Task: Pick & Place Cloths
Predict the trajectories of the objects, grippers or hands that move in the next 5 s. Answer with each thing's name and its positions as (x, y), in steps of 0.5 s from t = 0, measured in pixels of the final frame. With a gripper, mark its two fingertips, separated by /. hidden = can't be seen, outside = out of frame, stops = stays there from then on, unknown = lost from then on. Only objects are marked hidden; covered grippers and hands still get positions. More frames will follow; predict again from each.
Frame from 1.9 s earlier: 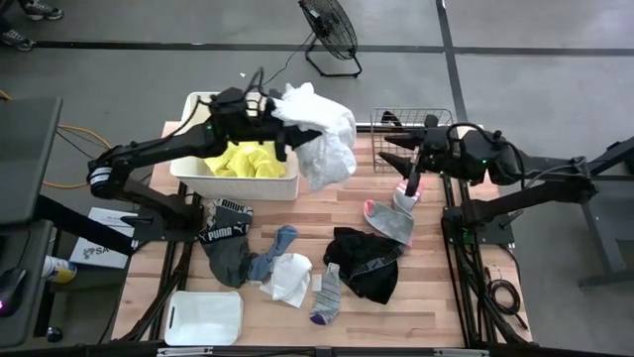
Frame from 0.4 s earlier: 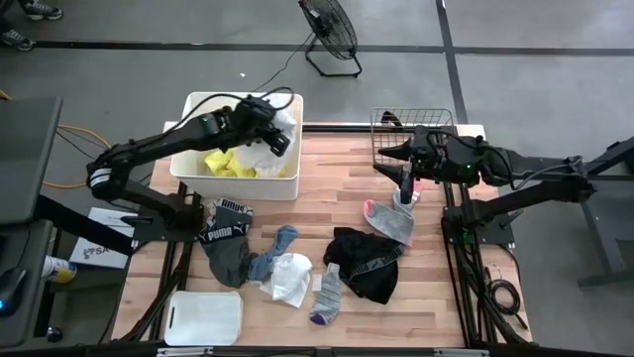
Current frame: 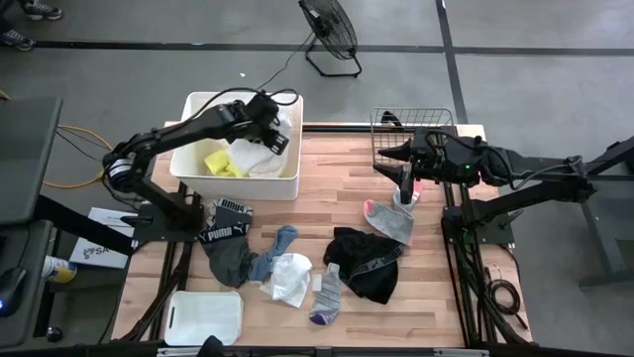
white shirt: (260, 147) (249, 152) (248, 154) (246, 153) (244, 152) (243, 152) (245, 152) stops
robot's left gripper: (267, 132)/(274, 136) (256, 147)/(263, 151) (258, 156)/(264, 160) (258, 159)/(264, 163) (250, 153)/(268, 164) (248, 147)/(265, 156) (249, 133)/(266, 142) (258, 111)/(273, 120) (265, 103)/(274, 115) (278, 124)/(283, 141) (277, 125)/(283, 142)
robot's right gripper: (374, 166)/(378, 154) (374, 168)/(379, 156) (374, 168)/(379, 156) (374, 168)/(379, 156) (374, 168)/(379, 156) (374, 168)/(379, 156) (374, 168)/(379, 156) (379, 168)/(385, 157) (403, 177)/(412, 171) (415, 203)/(426, 200) (409, 212)/(420, 211)

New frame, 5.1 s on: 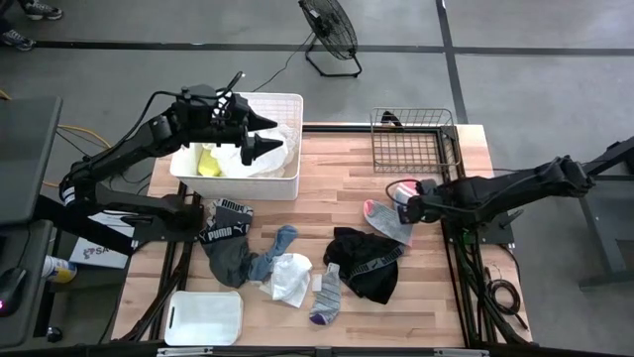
gray and pink socks: (395, 212) (395, 212) (395, 212) (391, 214) (383, 217) (367, 212) (349, 194) (344, 181) (333, 178) (319, 174) (306, 168)
robot's left gripper: (277, 126)/(283, 143) (276, 129)/(282, 146) (276, 128)/(282, 145) (276, 128)/(282, 145) (276, 128)/(282, 145) (279, 130)/(285, 146) (296, 149)/(294, 172) (310, 158)/(307, 185) (316, 160)/(311, 188) (314, 165)/(307, 193) (313, 156)/(311, 183)
robot's right gripper: (408, 215)/(419, 214) (400, 219)/(419, 218) (399, 225)/(411, 223) (399, 225)/(402, 224) (387, 224)/(387, 224) (370, 212)/(370, 212) (354, 190)/(354, 190) (350, 176)/(350, 176) (337, 173)/(337, 173) (311, 165)/(311, 165) (299, 163)/(299, 163)

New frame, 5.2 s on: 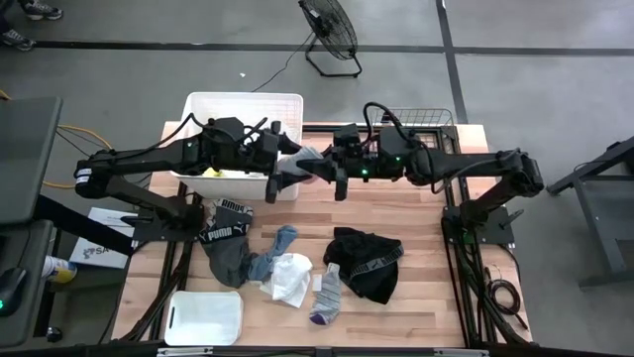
gray and pink socks: (300, 166) (301, 166) (300, 168) (281, 172) (246, 208) (234, 240) (223, 272) (212, 301) (199, 316) (201, 319) (202, 321)
robot's left gripper: (312, 153)/(312, 175) (312, 164)/(312, 165) (311, 166)/(311, 166) (289, 172)/(289, 172) (252, 210)/(252, 210) (223, 249)/(223, 249) (214, 282)/(214, 283) (214, 307)/(214, 308) (211, 312)/(211, 312) (213, 309)/(213, 309) (203, 309)/(203, 309)
robot's right gripper: (299, 163)/(299, 163) (299, 163)/(299, 163) (303, 172)/(303, 164) (324, 178)/(325, 160) (330, 179)/(332, 161) (331, 177)/(333, 160) (340, 159)/(343, 141) (344, 148)/(348, 130) stops

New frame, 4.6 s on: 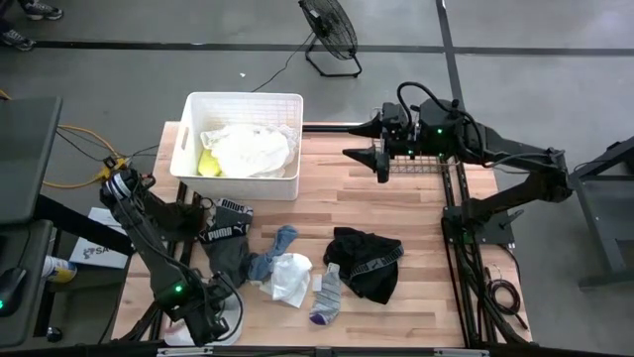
robot's left gripper: (211, 309)/(211, 309) (203, 308)/(203, 308) (207, 313)/(207, 313) (209, 315)/(210, 318) (200, 308)/(203, 322) (205, 290)/(212, 302) (213, 247)/(222, 258) (218, 238)/(229, 247) (221, 251)/(232, 256) (218, 253)/(230, 257) (224, 259)/(234, 262)

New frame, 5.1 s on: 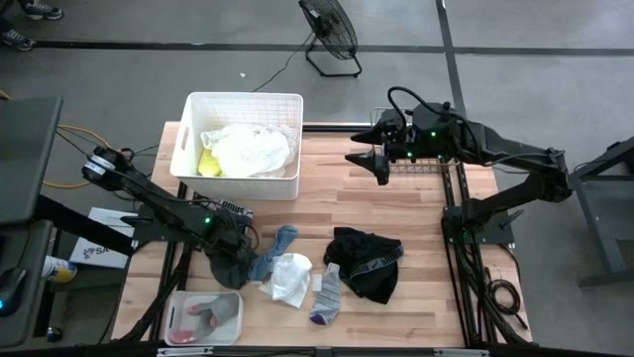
dark gray Puma underwear: (229, 244) (230, 243) (250, 228) (269, 212) (293, 202) (317, 192) (326, 188) (330, 185) (329, 184) (330, 186) (334, 186)
robot's left gripper: (225, 259)/(233, 262) (228, 257)/(228, 257) (234, 232)/(234, 232) (256, 213)/(256, 214) (277, 197)/(277, 197) (306, 188)/(306, 188) (320, 186)/(320, 186) (326, 170)/(326, 170) (332, 166)/(332, 166) (332, 165)/(332, 166) (331, 161)/(332, 172)
robot's right gripper: (347, 156)/(352, 140) (347, 156)/(352, 140) (347, 157)/(352, 140) (347, 157)/(352, 140) (349, 173)/(347, 150) (347, 178)/(344, 154) (339, 191)/(335, 169) (330, 198)/(327, 177) (323, 198)/(319, 176) (320, 196)/(318, 184) (322, 193)/(322, 190)

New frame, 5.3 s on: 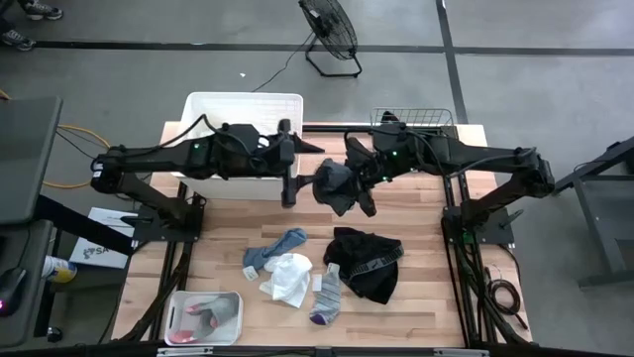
dark gray Puma underwear: (337, 185) (352, 170) (382, 145) (403, 131) (407, 132) (408, 136) (408, 141) (407, 145) stops
robot's left gripper: (325, 150)/(327, 173) (293, 143)/(299, 166) (272, 153)/(279, 173) (265, 161)/(272, 180) (266, 161)/(271, 178) (266, 164)/(271, 181) (266, 164)/(271, 180) (266, 164)/(270, 180) (265, 166)/(270, 182) (266, 168)/(270, 185) (265, 173)/(268, 190)
robot's right gripper: (327, 191)/(326, 188) (340, 175)/(341, 172) (368, 146)/(369, 144) (391, 123)/(393, 121) (401, 120)/(403, 118) (401, 128)/(403, 126) (400, 144)/(401, 142) (401, 147)/(406, 141) (396, 151)/(410, 141) (404, 140)/(422, 132) (398, 143)/(415, 140)

